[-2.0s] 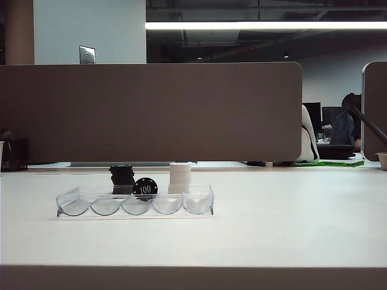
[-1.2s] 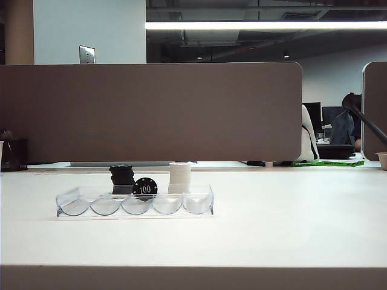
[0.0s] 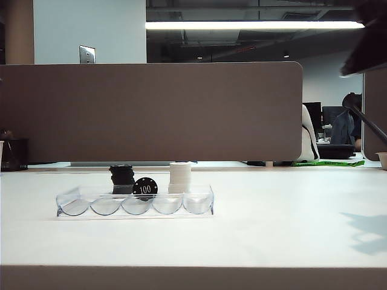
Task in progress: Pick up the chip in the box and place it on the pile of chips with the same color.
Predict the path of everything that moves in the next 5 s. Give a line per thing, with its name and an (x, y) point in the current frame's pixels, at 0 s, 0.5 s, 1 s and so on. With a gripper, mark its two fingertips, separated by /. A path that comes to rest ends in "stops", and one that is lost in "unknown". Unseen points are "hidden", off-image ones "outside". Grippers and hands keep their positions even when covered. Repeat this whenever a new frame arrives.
robot's left gripper: outside (67, 89)/(68, 89) (80, 123)/(81, 123) (100, 143)/(105, 149) (131, 132)/(135, 136) (133, 149)/(136, 153) (130, 165)/(131, 172) (137, 164)/(139, 171) (141, 176)/(143, 184) (141, 179)/(143, 187) (142, 180)/(145, 186)
robot's right gripper: (340, 67)/(340, 67) (301, 81)/(301, 81) (267, 107)/(267, 107) (262, 108)/(262, 108) (260, 107)/(260, 107) stops

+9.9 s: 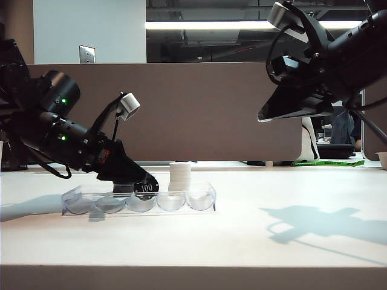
black poker chip marked 100: (146, 188) (141, 145) (114, 117) (105, 131) (104, 147) (117, 147) (126, 151) (125, 157) (124, 159) (119, 156) (120, 155)
robot's left gripper: (147, 178)/(148, 179) (148, 133)/(148, 133) (110, 106)/(112, 104) (94, 133)/(96, 131) (99, 143)/(100, 141) (110, 144)/(111, 141) (121, 146)/(122, 144) (117, 155)/(118, 152) (118, 155)/(120, 152) (110, 151)/(111, 149) (115, 151)/(116, 148)

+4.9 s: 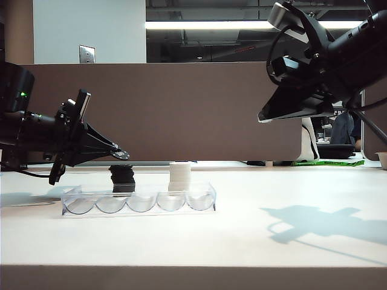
black poker chip marked 100: (120, 155) (120, 156) (119, 157) (118, 160) (118, 162) (116, 164) (115, 165) (115, 165) (117, 164) stops
robot's left gripper: (115, 151)/(116, 148) (115, 152)/(116, 149) (113, 153)/(116, 149) (112, 158)/(116, 149) (109, 164)/(116, 151) (111, 167)/(119, 154) (110, 169)/(119, 154) (110, 171)/(122, 150) (113, 167)/(125, 145) (113, 163)/(128, 135) (118, 160)/(130, 132)

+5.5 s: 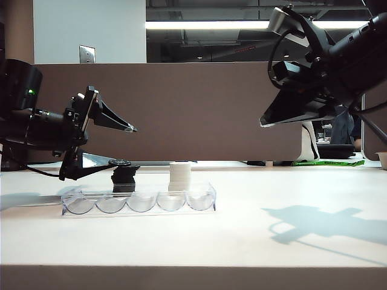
black poker chip marked 100: (120, 163) (118, 163) (120, 164) (121, 164) (120, 164) (120, 162) (121, 157) (128, 162) (131, 165) stops
robot's left gripper: (117, 162)/(132, 129) (115, 164)/(132, 129) (118, 164)/(135, 129) (120, 165)/(137, 129) (118, 165)/(136, 130) (115, 172)/(135, 138) (120, 157)/(137, 122) (128, 145)/(139, 107) (127, 124)/(136, 88) (88, 58)/(88, 57) (59, 25)/(60, 23)
robot's right gripper: (262, 116)/(262, 116) (262, 116)/(262, 116) (262, 116)/(262, 116) (263, 119)/(263, 119) (263, 120)/(263, 120) (263, 120)/(263, 120) (263, 120)/(263, 120) (263, 120)/(263, 120) (264, 121)/(264, 121) (295, 68)/(295, 68) (364, 45)/(364, 45)

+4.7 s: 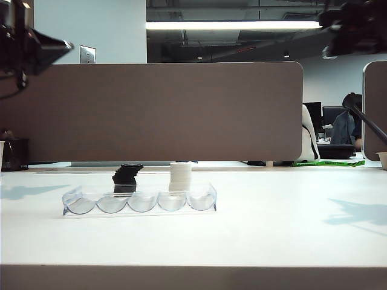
robot's left gripper: (71, 47)/(71, 45) (59, 21)/(59, 19) (24, 42)/(26, 41) outside outside outside outside outside outside outside outside
robot's right gripper: (324, 49)/(324, 49) (386, 32)/(386, 32) outside outside outside outside outside outside outside outside outside

